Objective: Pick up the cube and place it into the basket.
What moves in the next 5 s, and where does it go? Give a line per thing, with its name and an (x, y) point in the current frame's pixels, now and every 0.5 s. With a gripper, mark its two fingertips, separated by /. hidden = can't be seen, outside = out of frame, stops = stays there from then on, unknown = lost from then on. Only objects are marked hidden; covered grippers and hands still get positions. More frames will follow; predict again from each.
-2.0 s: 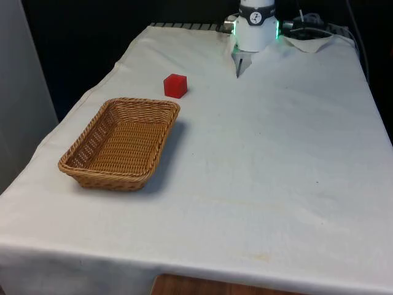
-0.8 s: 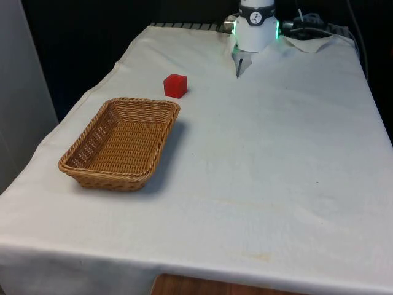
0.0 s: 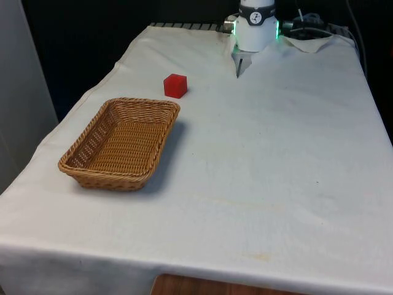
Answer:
black two-finger gripper: outside outside outside outside outside outside (150, 4)/(185, 7) (149, 8)/(183, 12) (152, 18)/(186, 21) (154, 24)/(188, 27) (156, 28)/(190, 31)

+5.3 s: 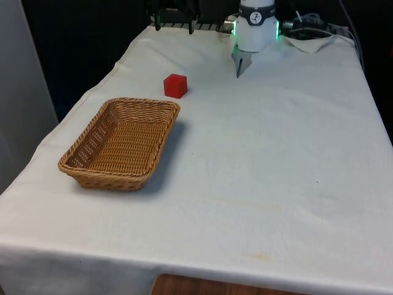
black two-finger gripper: (158, 30)/(191, 34) (160, 38)/(192, 42) (163, 48)/(195, 52) (162, 54)/(194, 58) (161, 60)/(192, 63) (161, 62)/(193, 65) (161, 64)/(192, 66) (160, 69)/(191, 73) (160, 74)/(190, 78) (161, 76)/(190, 81) (160, 80)/(190, 86)

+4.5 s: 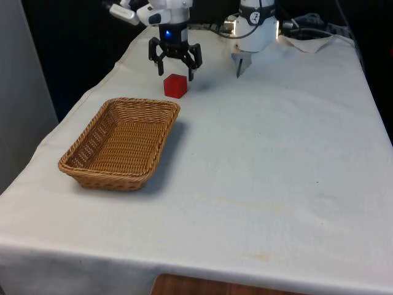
red cube: (176, 86) (176, 86) (176, 86) (175, 86) (174, 86) (172, 84) (170, 77) (168, 70) (166, 60) (163, 47) (160, 31)
black two-finger gripper: (161, 76)/(190, 81) (160, 80)/(190, 86) (160, 82)/(189, 89) (162, 84)/(187, 91) (163, 87)/(184, 92) (164, 86)/(182, 91) (161, 80)/(181, 84) (159, 72)/(179, 77) (156, 63)/(178, 67) (153, 49)/(176, 53) (149, 34)/(173, 37)

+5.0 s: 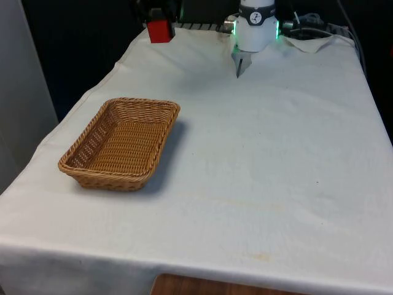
red cube: (160, 31) (158, 23) (153, 18) (148, 13) (141, 17) (136, 26) (131, 34) (125, 43) (126, 47) (128, 56) (131, 68)
black two-finger gripper: (149, 34)/(173, 37) (148, 26)/(172, 29) (142, 21)/(167, 24) (137, 16)/(161, 19) (130, 20)/(155, 23) (124, 29)/(151, 33) (119, 38)/(146, 42) (113, 47)/(142, 52) (113, 53)/(142, 57) (116, 62)/(144, 66) (119, 73)/(146, 77)

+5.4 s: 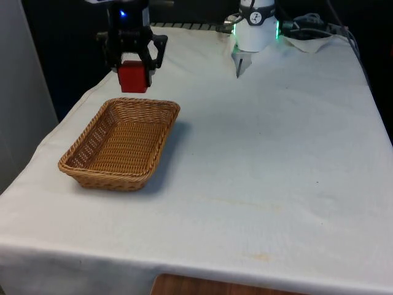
red cube: (133, 77) (135, 91) (137, 105) (139, 120) (137, 123) (130, 124) (125, 128) (123, 133) (124, 135) (125, 137) (126, 138)
black two-finger gripper: (121, 82)/(149, 87) (123, 95)/(150, 101) (125, 109)/(151, 115) (127, 123)/(152, 129) (125, 126)/(151, 133) (118, 127)/(144, 133) (113, 131)/(139, 137) (111, 135)/(139, 141) (109, 136)/(142, 143) (107, 138)/(145, 144) (104, 129)/(144, 135)

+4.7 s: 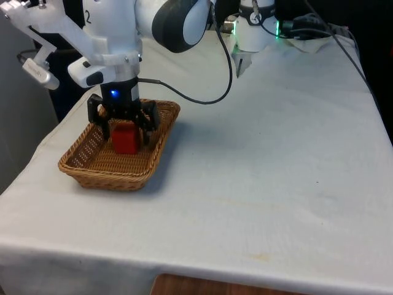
black two-finger gripper: (107, 138)/(146, 144) (101, 123)/(142, 129) (96, 109)/(138, 114) (99, 97)/(142, 101) (107, 90)/(152, 92) (118, 88)/(162, 88) (127, 85)/(171, 83) (134, 82)/(178, 79) (138, 74)/(181, 71) (140, 65)/(183, 61) (143, 57)/(185, 53)

